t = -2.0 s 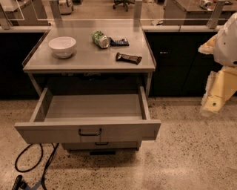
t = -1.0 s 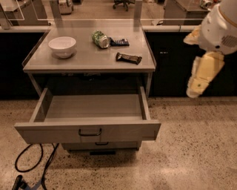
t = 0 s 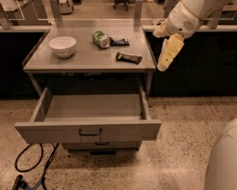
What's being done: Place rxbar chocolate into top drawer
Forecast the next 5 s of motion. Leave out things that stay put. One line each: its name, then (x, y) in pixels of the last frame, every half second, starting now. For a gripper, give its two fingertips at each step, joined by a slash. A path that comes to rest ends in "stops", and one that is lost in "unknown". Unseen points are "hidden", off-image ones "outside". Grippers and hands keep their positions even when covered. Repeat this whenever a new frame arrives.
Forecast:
robot gripper: (154, 34)/(161, 69) (140, 34)/(146, 67) (127, 33)/(132, 65) (115, 33)/(119, 63) (106, 34)/(108, 62) (114, 37)/(113, 63) (123, 42)/(120, 65) (122, 45)/(119, 69) (122, 52)/(118, 75) (122, 53)/(118, 74) (121, 55)/(118, 72)

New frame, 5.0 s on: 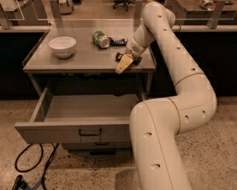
dark brown chocolate rxbar: (129, 59) (141, 52) (154, 46) (157, 45) (140, 56) (124, 67) (119, 70) (105, 67) (80, 71) (83, 73) (94, 81)
robot gripper: (121, 55)/(118, 72) (133, 48)/(131, 60) (144, 40)/(144, 48) (147, 39)/(147, 44) (130, 50)/(132, 55) (114, 61)/(117, 67) (108, 63)/(113, 70) (92, 61)/(95, 67) (67, 65)/(69, 70) (71, 66)/(74, 70) (83, 73)/(85, 77)

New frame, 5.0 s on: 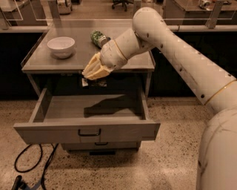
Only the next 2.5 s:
dark brown chocolate rxbar: (94, 81) (100, 91) (101, 103) (104, 111) (103, 111) (101, 118)
robot gripper: (83, 73)/(85, 77) (92, 84)/(94, 87) (93, 96)/(96, 100) (96, 105)/(99, 108) (96, 105)/(98, 108) (94, 102)/(101, 113)

